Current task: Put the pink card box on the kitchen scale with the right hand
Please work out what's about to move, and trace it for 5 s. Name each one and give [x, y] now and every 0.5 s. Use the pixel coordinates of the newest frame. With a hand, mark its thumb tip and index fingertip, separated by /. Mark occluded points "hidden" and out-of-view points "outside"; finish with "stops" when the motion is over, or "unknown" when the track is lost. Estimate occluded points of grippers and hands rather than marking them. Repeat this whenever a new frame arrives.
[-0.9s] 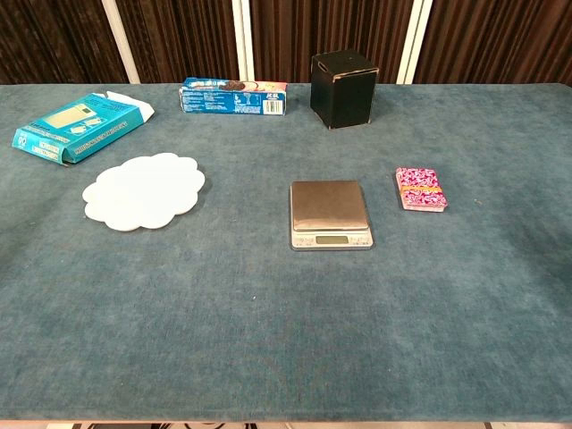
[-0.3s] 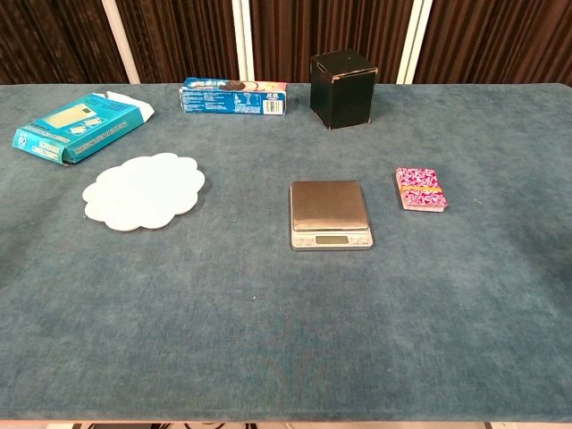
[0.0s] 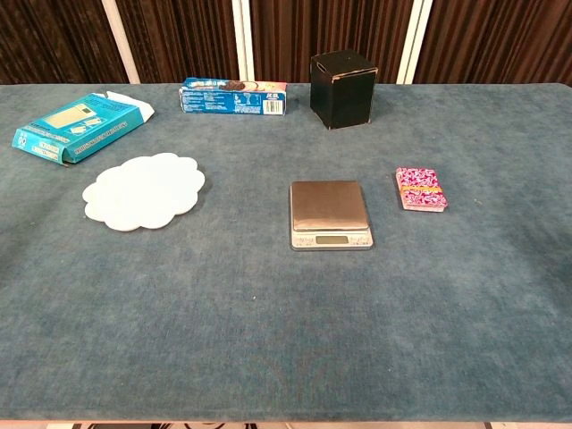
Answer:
pink patterned card box: [421, 189] [421, 189] [421, 189] [421, 189] [421, 189] [420, 190] [406, 179] [357, 184] [335, 192] [336, 196] [339, 198]
right robot hand: outside [562, 180]/[513, 92] [478, 190]/[438, 121] [437, 204]/[403, 145] [434, 208]/[402, 153] [432, 210]/[404, 155] [420, 198]/[390, 140] [373, 203]/[340, 140] [350, 213]/[318, 148] [354, 207]/[320, 141] [405, 188]/[362, 112]

